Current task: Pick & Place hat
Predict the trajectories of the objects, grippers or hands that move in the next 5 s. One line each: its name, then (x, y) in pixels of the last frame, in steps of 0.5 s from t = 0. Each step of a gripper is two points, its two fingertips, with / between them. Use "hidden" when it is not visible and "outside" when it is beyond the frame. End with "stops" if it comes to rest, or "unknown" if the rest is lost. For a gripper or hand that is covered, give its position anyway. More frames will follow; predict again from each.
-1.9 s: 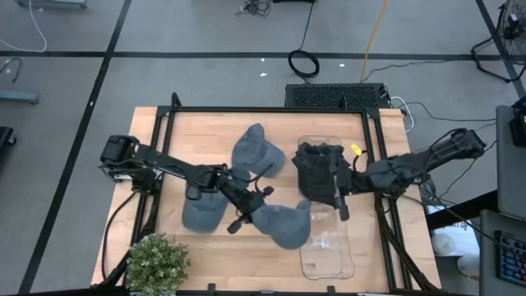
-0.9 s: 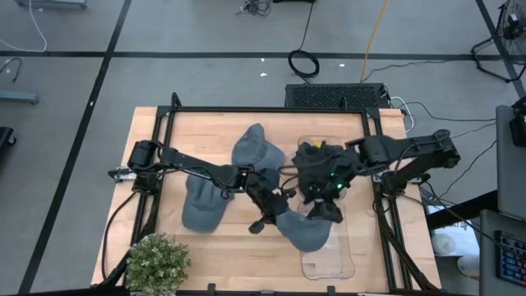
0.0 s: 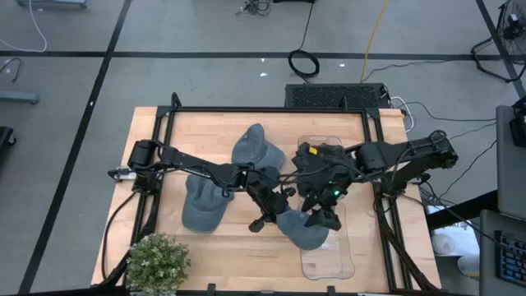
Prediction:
gray baseball cap: (304, 229) (305, 223) (306, 212) (321, 232) (321, 243) stops
robot's left gripper: (290, 230)/(289, 230) (290, 229)/(289, 231) (281, 214)/(273, 224) (267, 192)/(259, 206) (264, 188)/(257, 203) (264, 188)/(258, 202) (267, 183)/(262, 198) (267, 183)/(262, 198) (267, 181)/(262, 196) (267, 181)/(263, 196) (268, 175)/(265, 190)
robot's right gripper: (306, 226)/(304, 213) (306, 230)/(305, 228) (323, 216)/(323, 216) (330, 237)/(330, 237) (328, 253)/(328, 253) (328, 256)/(328, 256) (323, 250)/(323, 244) (322, 234)/(325, 223) (318, 247)/(312, 233) (321, 269)/(321, 268) (322, 258)/(322, 258)

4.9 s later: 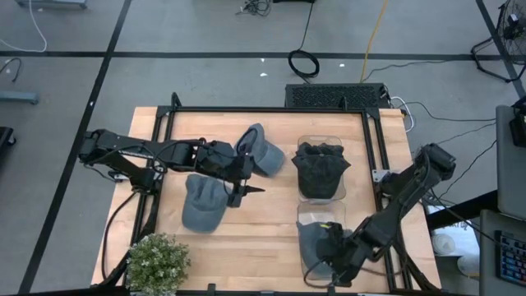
gray baseball cap: (323, 247) (322, 242) (321, 238) stops
gray baseball cap: (258, 152) (258, 152) (258, 152) (258, 152) (258, 152) (258, 152) (258, 152) (259, 152) (256, 157) (253, 177) (241, 204)
robot's left gripper: (268, 175)/(265, 191) (268, 175)/(265, 190) (267, 175)/(264, 190) (264, 176)/(261, 191) (245, 153)/(249, 165) (243, 135)/(246, 144) (243, 138)/(248, 145) (246, 150)/(246, 150) (245, 139)/(245, 139) (238, 160)/(238, 160) (227, 197)/(227, 197)
robot's right gripper: (323, 261)/(323, 261) (323, 243)/(323, 243) (323, 237)/(323, 237) (309, 226)/(309, 226) (294, 205)/(295, 201) (292, 205)/(294, 192) (293, 203)/(296, 191) (292, 203)/(294, 191) (292, 201)/(294, 190) (286, 187)/(290, 175) (274, 196)/(274, 181)

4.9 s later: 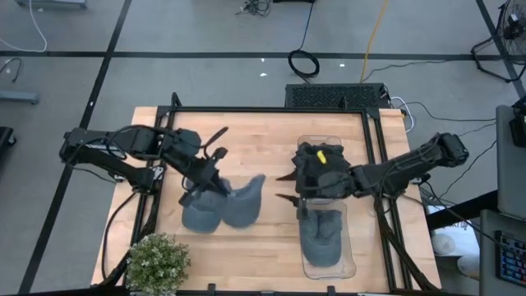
gray baseball cap: (242, 202) (239, 212) (236, 219) (232, 225) (235, 227) (263, 247) (305, 244) (323, 245) (333, 248) (336, 249) (323, 250)
robot's left gripper: (229, 194)/(229, 194) (224, 204)/(224, 204) (224, 203)/(224, 203) (223, 206)/(223, 206) (223, 205)/(223, 205) (232, 197)/(230, 200) (235, 191)/(232, 196) stops
robot's right gripper: (276, 192)/(278, 179) (266, 203)/(263, 182) (256, 203)/(253, 182) (249, 217)/(243, 197) (249, 220)/(243, 206) (265, 238)/(265, 238) (314, 248)/(314, 247) (332, 242)/(332, 242) (344, 247)/(344, 247) (347, 254)/(347, 254) (339, 242)/(339, 242)

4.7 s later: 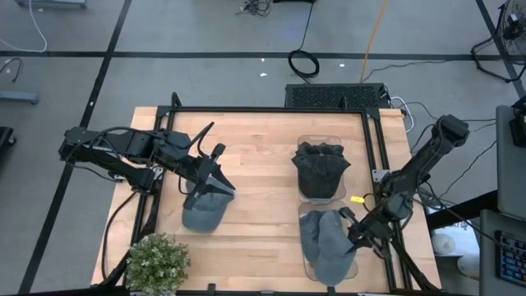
gray baseball cap: (334, 249) (326, 243) (329, 238) (323, 243) (319, 238) stops
robot's right gripper: (344, 253)/(344, 253) (336, 235)/(336, 235) (335, 245)/(335, 245) (336, 229)/(336, 229) (331, 227)/(331, 223) (336, 228)/(335, 210) (336, 251)/(325, 234) (322, 257)/(322, 257) (325, 242)/(325, 242) (325, 236)/(325, 236) (314, 196)/(314, 196)

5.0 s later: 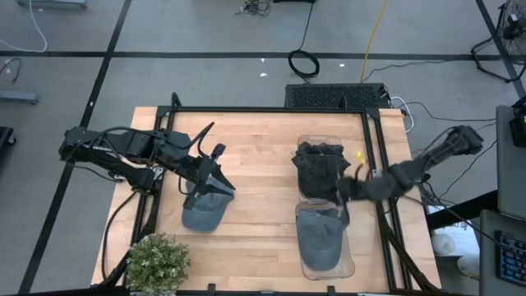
gray baseball cap: (206, 202) (206, 202) (206, 202) (206, 202) (204, 203) (202, 203) (212, 194) (226, 181) (242, 171) (255, 164) (260, 165)
robot's left gripper: (236, 190)/(233, 195) (239, 187)/(236, 193) (234, 189)/(232, 194) (196, 171)/(201, 176) (196, 181)/(211, 188) (192, 189)/(206, 198) (203, 195)/(204, 196) (230, 174)/(230, 174) (256, 162)/(256, 162) (262, 166)/(262, 166) (262, 168)/(262, 169)
robot's right gripper: (314, 196)/(314, 196) (315, 162)/(315, 162) (313, 171)/(313, 171) (312, 173)/(312, 173) (312, 173)/(312, 173) (312, 173)/(312, 173) (312, 173)/(312, 173) (313, 177)/(313, 177) (295, 183)/(294, 178) (285, 175)/(284, 163) (270, 171)/(270, 160)

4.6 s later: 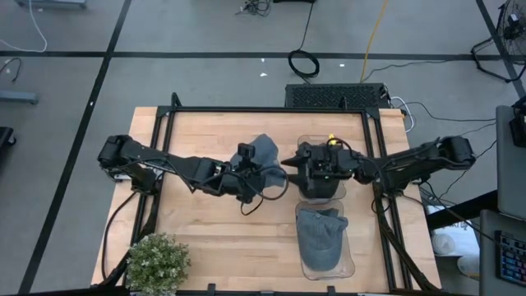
gray baseball cap: (258, 163) (260, 165) (262, 168) (281, 191) (300, 215) (319, 238) (320, 243) stops
robot's left gripper: (262, 166)/(262, 166) (262, 169)/(262, 169) (263, 169)/(262, 173) (257, 195)/(256, 201) (239, 196)/(236, 202) (244, 183)/(242, 189) stops
robot's right gripper: (282, 174)/(282, 162) (267, 171)/(266, 161) (264, 177)/(264, 176) (284, 169)/(284, 169) (336, 225)/(336, 225) (321, 240)/(321, 240) (318, 244)/(318, 244) (317, 239)/(313, 223) (316, 247)/(316, 246) (320, 234)/(320, 234) (317, 231)/(317, 231)

